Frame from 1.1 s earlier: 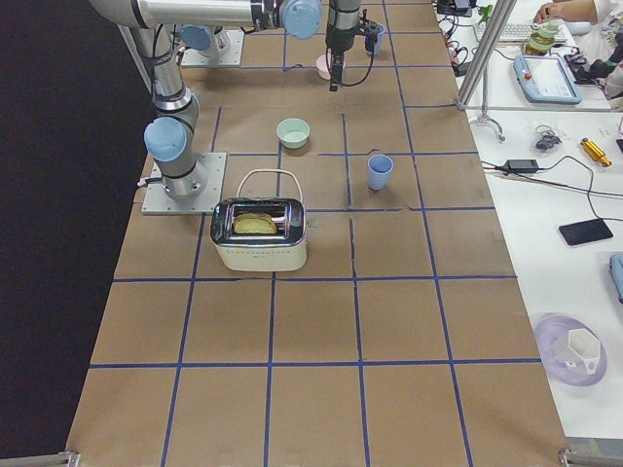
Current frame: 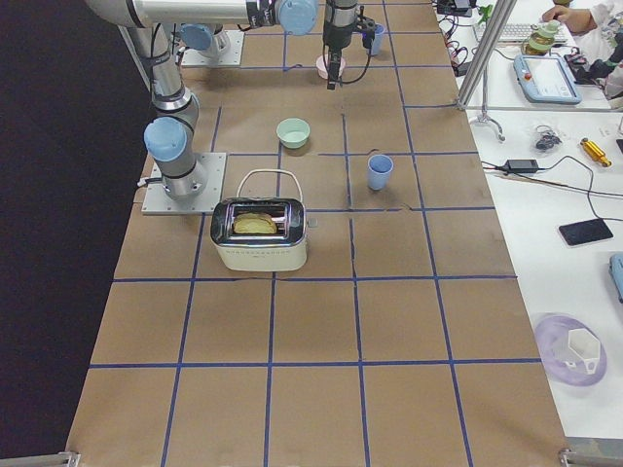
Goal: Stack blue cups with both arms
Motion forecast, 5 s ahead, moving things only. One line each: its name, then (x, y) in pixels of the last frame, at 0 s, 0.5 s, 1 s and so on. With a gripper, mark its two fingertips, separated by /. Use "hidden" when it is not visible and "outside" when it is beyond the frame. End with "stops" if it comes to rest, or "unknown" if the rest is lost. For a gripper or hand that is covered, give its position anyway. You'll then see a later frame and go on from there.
blue cup: (374, 40) (374, 40) (374, 40) (374, 40) (374, 40) (374, 40) hidden hidden (386, 54) (384, 68) (382, 81)
left gripper: (331, 90)/(333, 81) (331, 90)/(333, 81) (332, 90)/(334, 81) (334, 91)/(336, 82) (336, 93)/(338, 84) (340, 97)/(342, 88) (370, 134)/(371, 125) (388, 168)/(390, 158) (383, 185)/(385, 175) (383, 181)/(385, 173) (384, 177)/(385, 171)
right gripper: outside outside outside outside outside (379, 30)/(379, 25) (379, 34)/(379, 30) (383, 40)/(383, 36) (389, 51)/(389, 47) (385, 63)/(385, 60) (381, 76)/(381, 72)

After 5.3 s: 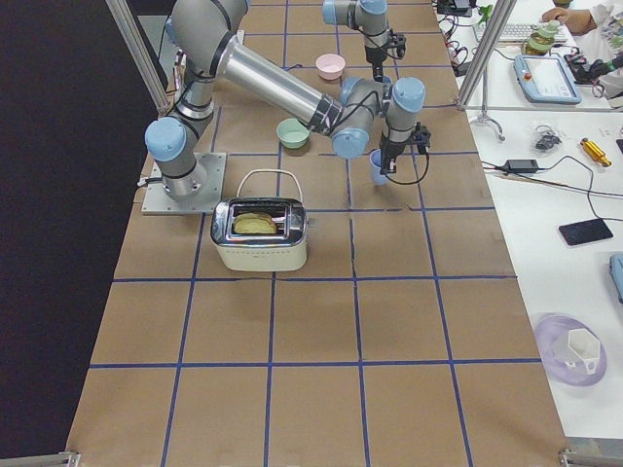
blue cup: (381, 167) (383, 131) (385, 108) (386, 86) (384, 73) (383, 62) (382, 73) (382, 81) stops
left gripper: (385, 174)/(386, 169) (388, 136)/(389, 132) (388, 110)/(389, 106) (387, 87)/(388, 83) (382, 74)/(384, 70) (378, 62)/(380, 58) (377, 72)/(379, 67) (375, 79)/(377, 73) (370, 77)/(372, 71) (364, 76)/(367, 69) (355, 79)/(358, 71)

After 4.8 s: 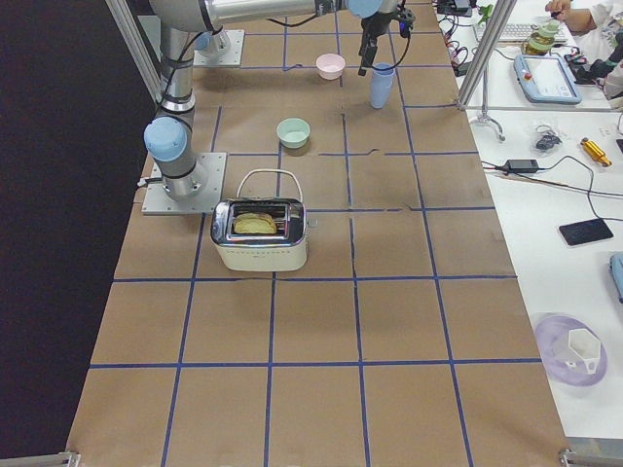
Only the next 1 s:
left gripper: (361, 76)/(364, 68) (348, 83)/(351, 75) (339, 88)/(341, 80)

